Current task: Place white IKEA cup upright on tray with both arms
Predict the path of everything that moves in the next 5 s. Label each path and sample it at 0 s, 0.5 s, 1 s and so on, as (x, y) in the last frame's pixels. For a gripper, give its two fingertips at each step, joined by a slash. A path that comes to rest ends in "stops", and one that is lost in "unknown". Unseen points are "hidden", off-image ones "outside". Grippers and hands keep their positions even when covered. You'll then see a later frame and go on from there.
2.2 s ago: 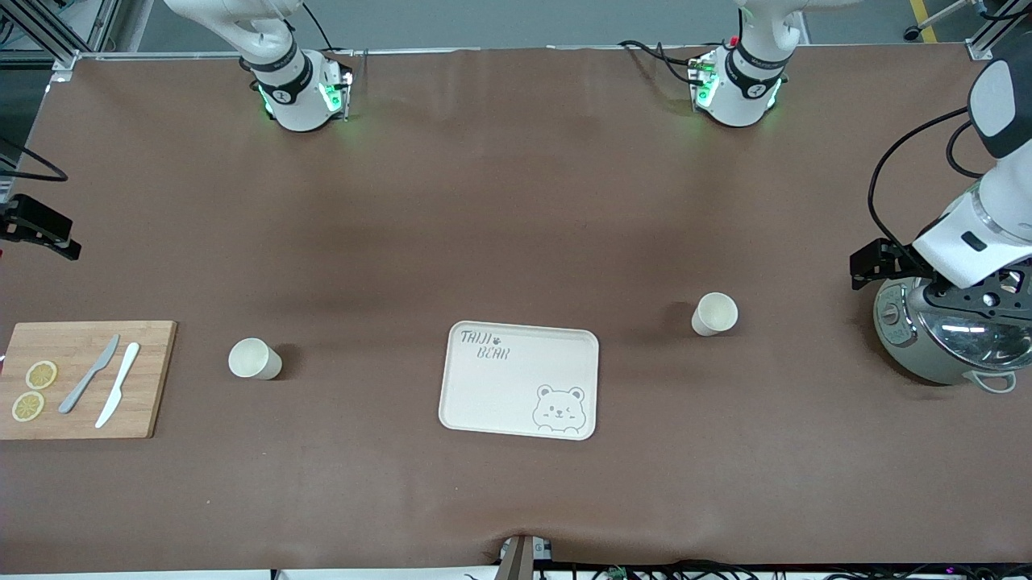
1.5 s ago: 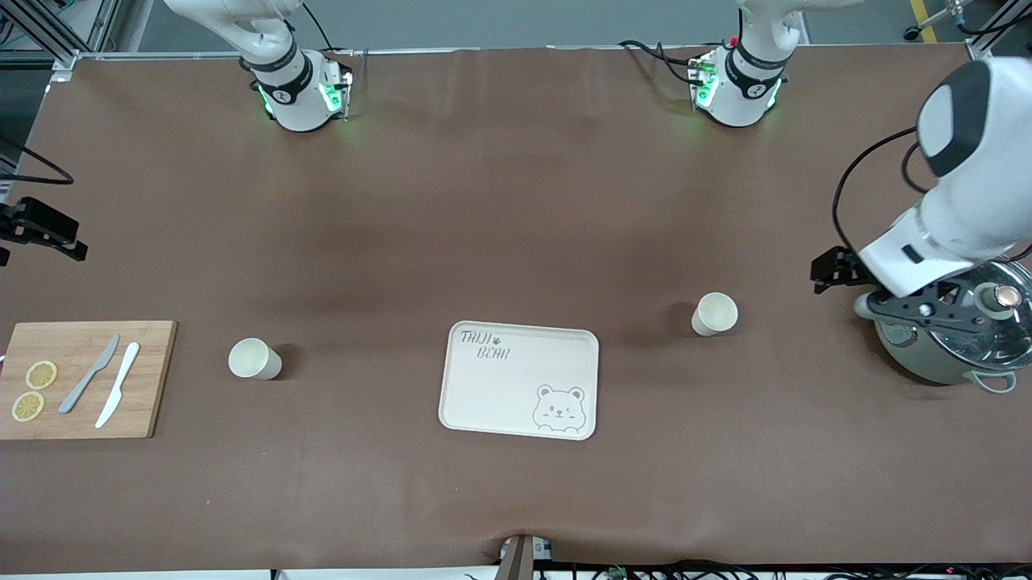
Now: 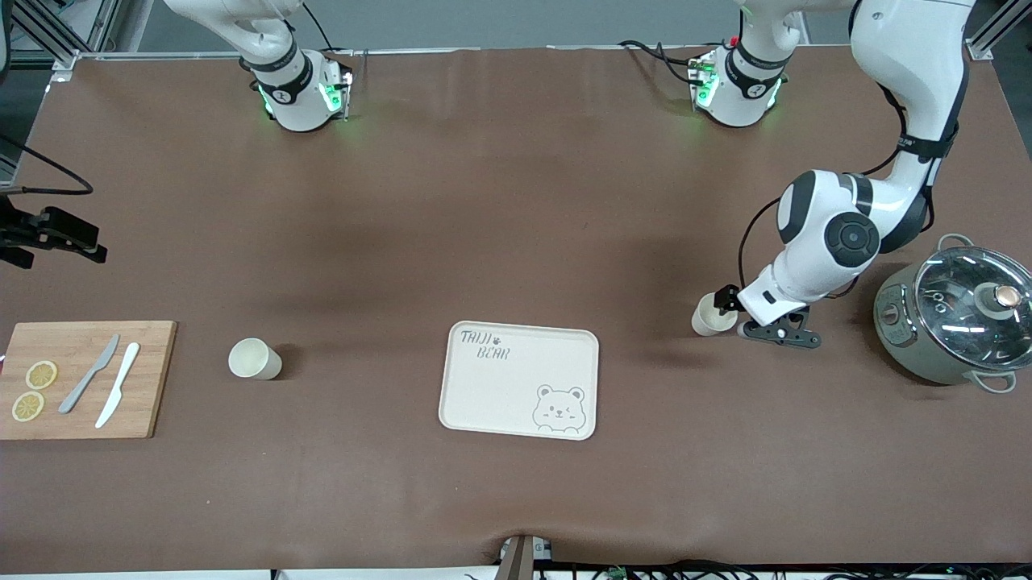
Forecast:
white cup: (714, 314) (714, 314) (714, 314) (715, 316) (711, 329) (664, 337) (602, 347) (582, 353) (564, 359) stops
robot's left gripper: (723, 311)/(768, 319) (716, 315)/(760, 323) (713, 316)/(754, 322) (725, 321)/(736, 322) (731, 336)/(732, 336) (675, 341)/(676, 341) (613, 351)/(615, 351) (581, 359)/(582, 359) (577, 361)/(579, 361) (561, 365)/(593, 360) (569, 368)/(614, 359)
robot's right gripper: (35, 263)/(103, 257) (89, 300)/(150, 295) (130, 330)/(185, 326) (144, 362)/(197, 359) (170, 376)/(218, 373) (190, 372)/(236, 367) (202, 366)/(246, 360) (206, 367)/(251, 361) (207, 369)/(251, 363) (212, 368)/(255, 362) (223, 368)/(250, 365)

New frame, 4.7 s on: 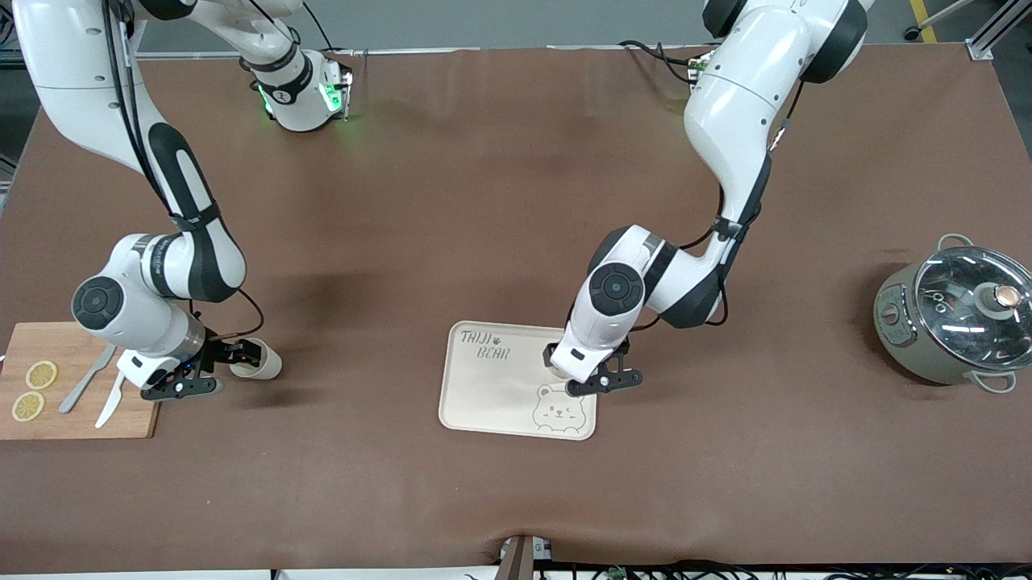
white cup: (255, 359) (255, 359) (252, 366) (284, 375) (378, 383) (432, 380) (483, 373) stops
robot's left gripper: (559, 364)/(602, 356) (607, 372)/(655, 364) (713, 365)/(767, 369) (771, 318)/(832, 321) (833, 253)/(900, 254) (845, 237)/(909, 242) (859, 248)/(924, 256) (850, 251)/(915, 259) (859, 256)/(929, 263) (855, 266)/(925, 273) (836, 270)/(902, 280)
robot's right gripper: (213, 368)/(255, 363) (232, 368)/(243, 366) (234, 368)/(237, 368) (259, 379)/(262, 379) (367, 388)/(370, 388) (437, 394)/(439, 394) (470, 373)/(472, 374) (472, 370)/(474, 370) (471, 371)/(476, 373) (445, 369)/(483, 376) (311, 277)/(368, 285)

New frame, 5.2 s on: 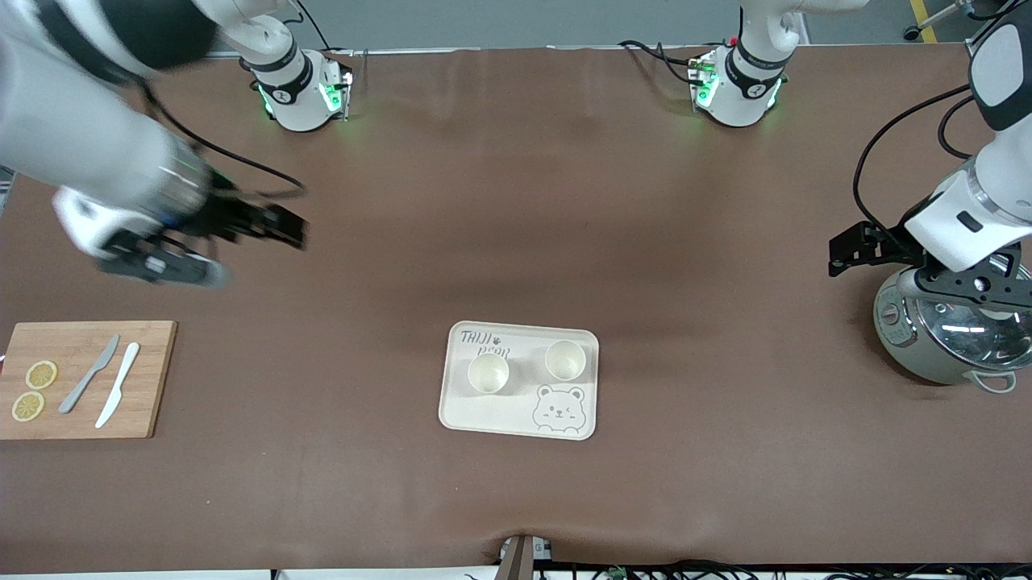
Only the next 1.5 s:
robot's right gripper: (235, 233)/(295, 238) (70, 189)/(134, 194) (49, 208)/(111, 210) (54, 210)/(115, 212)

